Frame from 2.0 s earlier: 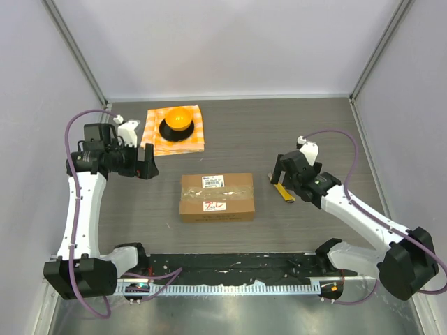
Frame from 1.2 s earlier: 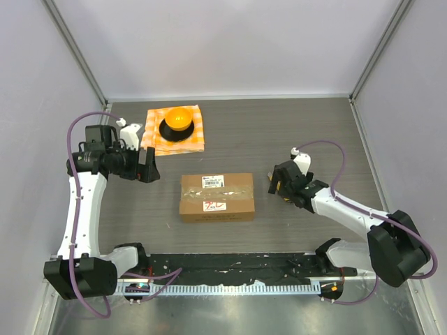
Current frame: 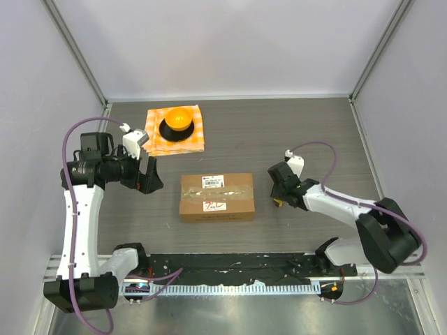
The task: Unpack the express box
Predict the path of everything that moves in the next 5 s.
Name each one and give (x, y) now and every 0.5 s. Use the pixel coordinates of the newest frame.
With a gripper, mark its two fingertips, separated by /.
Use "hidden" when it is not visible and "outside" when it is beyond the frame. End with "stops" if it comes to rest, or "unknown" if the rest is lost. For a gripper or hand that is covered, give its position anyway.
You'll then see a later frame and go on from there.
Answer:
yellow utility knife: (277, 190) (242, 165) (207, 191) (195, 200) (192, 206) (196, 202) (201, 175) (204, 162) (204, 164) (204, 170) hidden
robot's left gripper: (143, 175)/(163, 184) (163, 170)/(173, 197) (181, 170)/(183, 201) (185, 182)/(182, 207) (182, 200)/(182, 201) (185, 203)/(185, 204) (195, 185)/(195, 185) (197, 180)/(197, 180) (198, 182)/(198, 183) (195, 178)/(199, 192) (173, 185)/(189, 198)
robot's right gripper: (276, 191)/(281, 193) (240, 167)/(244, 168) (208, 193)/(211, 194) (195, 202)/(198, 202) (192, 208)/(195, 208) (193, 175)/(204, 174) (226, 180)/(237, 165) (204, 176)/(211, 161) (194, 170)/(195, 168) (196, 172)/(197, 170) (235, 147)/(238, 145)

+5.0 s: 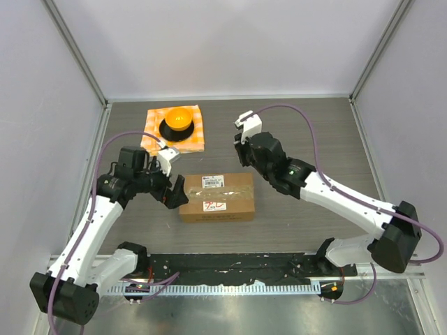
robot's left gripper: (173, 185)/(189, 200) (179, 198)/(188, 222) (175, 188)/(184, 212) (169, 177)/(182, 198) (175, 173)/(188, 192) (179, 172)/(190, 182) (179, 174)/(188, 180) (182, 175)/(188, 179) stops
robot's right gripper: (237, 146)/(240, 144) (243, 147)/(246, 145) (241, 165)/(244, 164) (237, 180)/(239, 179) (239, 163)/(243, 162) (210, 155)/(213, 153) (203, 157)/(206, 155) (201, 160)/(204, 158) (201, 163)/(203, 161) stops

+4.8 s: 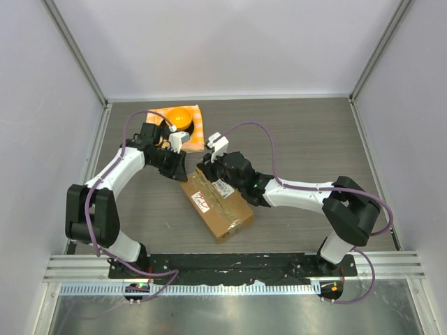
taped cardboard box: (217, 203) (217, 203) (215, 208) (214, 213) (213, 214) (212, 214) (212, 214) (215, 210) (218, 206) stops
robot's left gripper: (183, 178)/(187, 179) (183, 178)/(186, 179) (184, 178)/(186, 179) (186, 180)/(187, 181) (183, 167)/(190, 170) (207, 169)/(213, 173) (216, 170)/(218, 172) (213, 167)/(213, 167) (202, 161)/(207, 165) (192, 177)/(198, 182) (192, 184)/(196, 187)
robot's right gripper: (198, 165)/(201, 163) (198, 171)/(200, 169) (204, 179)/(206, 177) (205, 184)/(208, 182) (203, 182)/(206, 180) stops

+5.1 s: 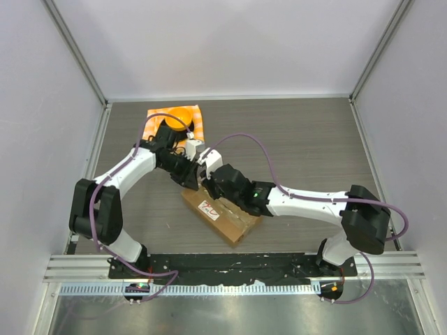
robot's right gripper: (203, 183)/(206, 181) (212, 188)/(214, 186) (216, 193)/(219, 191) (222, 199)/(224, 196) (228, 205)/(231, 203) (230, 208)/(233, 206) (232, 211)/(235, 209) (232, 214)/(234, 212) (231, 219)/(233, 217) (234, 223)/(237, 221) (241, 231)/(244, 229)

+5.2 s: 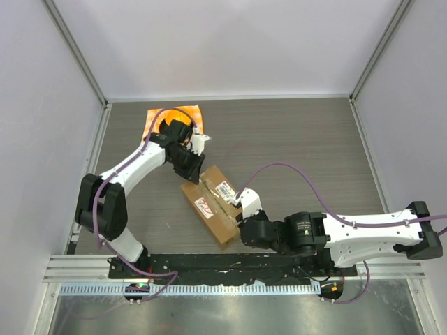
taped cardboard box: (217, 207) (212, 195) stops
yellow utility knife: hidden (230, 203) (217, 191) (215, 187) (211, 179) (210, 171) (217, 159) (216, 157) (217, 161) (228, 172) hidden
robot's left gripper: (193, 179)/(197, 182) (181, 142)/(195, 153) (203, 163)/(198, 185) (212, 175)/(205, 194) (212, 188)/(211, 189) (212, 175)/(212, 176) (211, 172)/(210, 172) (210, 173)/(209, 174) (208, 161)/(202, 178) (186, 162)/(198, 169) (170, 168)/(186, 176)
robot's right gripper: (242, 230)/(245, 227) (228, 202)/(231, 199) (214, 191)/(217, 189) (211, 187)/(213, 185) (213, 182)/(215, 180) (214, 188)/(229, 172) (207, 171)/(220, 156) (204, 166)/(209, 160) (208, 162)/(210, 160) (222, 173)/(224, 171) (215, 176)/(218, 174)

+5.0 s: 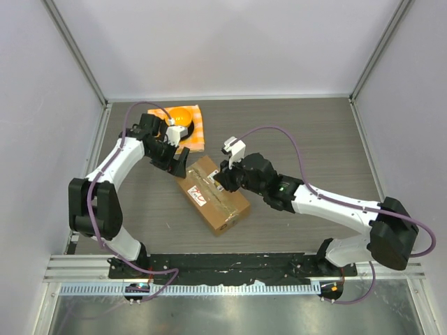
robot's left gripper: (170, 168)/(186, 176) (178, 171)/(184, 174) (182, 173)/(183, 174) (182, 173)/(183, 174) (182, 173)/(183, 174) (182, 172)/(183, 173) (185, 172)/(186, 173) stops
robot's right gripper: (215, 176)/(218, 174) (207, 173)/(209, 171) (203, 176)/(205, 174) (203, 179)/(205, 177) (210, 189)/(213, 187) (215, 196)/(218, 193) (222, 202)/(225, 199) (225, 208)/(228, 206) (227, 219)/(230, 217) (229, 222)/(233, 220) (235, 222)/(238, 221)

